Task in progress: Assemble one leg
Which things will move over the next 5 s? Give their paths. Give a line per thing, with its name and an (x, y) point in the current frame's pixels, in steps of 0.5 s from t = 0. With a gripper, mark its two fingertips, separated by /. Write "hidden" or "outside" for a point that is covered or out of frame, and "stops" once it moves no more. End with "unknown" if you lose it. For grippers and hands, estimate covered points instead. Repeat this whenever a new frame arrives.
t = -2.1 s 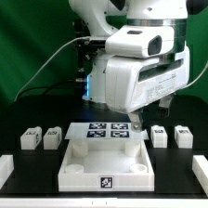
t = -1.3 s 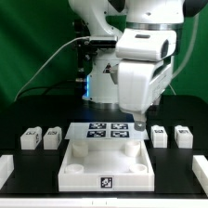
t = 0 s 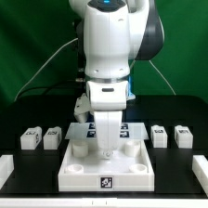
white square tabletop: (106, 165) (106, 165) (107, 167) (116, 171) (154, 181) (161, 181) stops
gripper: (107, 155)/(106, 140) (107, 153)/(107, 144) (107, 149)/(107, 148) (112, 151)/(112, 149) (146, 162)/(146, 160) (153, 162)/(152, 160) (153, 167)/(150, 156) (154, 170)/(149, 154) (154, 170)/(149, 154) (159, 152)/(166, 139) (169, 148)/(192, 138)

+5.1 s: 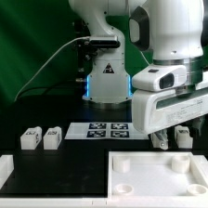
white table leg: (184, 137) (184, 137) (184, 137) (184, 137) (184, 137) (185, 137) (187, 137) (187, 137) (193, 122) (193, 92) (191, 97)
gripper: (169, 148)/(193, 138) (179, 140)/outside (178, 134)/outside (177, 133)/(206, 131) (175, 135)/(204, 134) (175, 137)/(201, 136) (182, 137)/(194, 136) (182, 137)/(194, 136) (186, 122)/(200, 120) (185, 88)/(201, 87) (182, 90)/(200, 88)

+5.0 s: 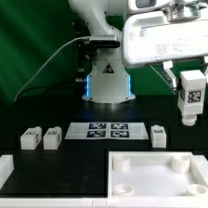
white table leg: (191, 97) (201, 104) (197, 127) (194, 155) (199, 163) (203, 163) (199, 165) (198, 169) (197, 170) (195, 169) (195, 169)
gripper: (182, 90)/(200, 88) (189, 95)/(206, 92) (185, 118)/(204, 115) (182, 146)/(202, 144) (187, 153)/(206, 151) (192, 153)/outside (188, 153)/(206, 151) (187, 160)/(205, 158) (180, 162)/outside (175, 163)/outside (175, 163)/outside

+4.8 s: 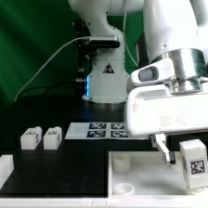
white table leg: (195, 169) (195, 169) (195, 169) (195, 169) (195, 170) (195, 170) (194, 170) (198, 171) (199, 171) stops
gripper: (175, 163)/outside (172, 148)/outside (177, 152)/outside (177, 164)/outside (188, 163)/(206, 160) (184, 161)/(202, 164) (185, 159)/(196, 165) (183, 156)/(200, 168) (189, 152)/outside (179, 161)/outside (189, 159)/outside

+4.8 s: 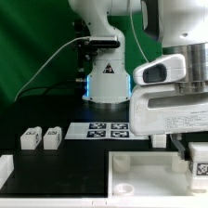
gripper: (188, 160)/outside (193, 158)/outside (197, 158)/(205, 164) (185, 159)/outside (179, 162)/outside (188, 161)/outside (194, 158)/outside (198, 159)/(206, 166) (185, 159)/outside (177, 163)/outside (187, 164)/outside

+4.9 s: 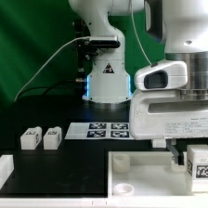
white table leg: (199, 173) (199, 173) (199, 173) (200, 173) (200, 173) (198, 173) (195, 173) stops
gripper: (182, 164)/outside (192, 162)/outside (194, 161)/(199, 170) (191, 158)/(206, 174) (180, 162)/outside (180, 165)/outside (188, 164)/(206, 168) (190, 162)/(195, 171) (188, 158)/(200, 176) (185, 159)/outside (171, 168)/outside

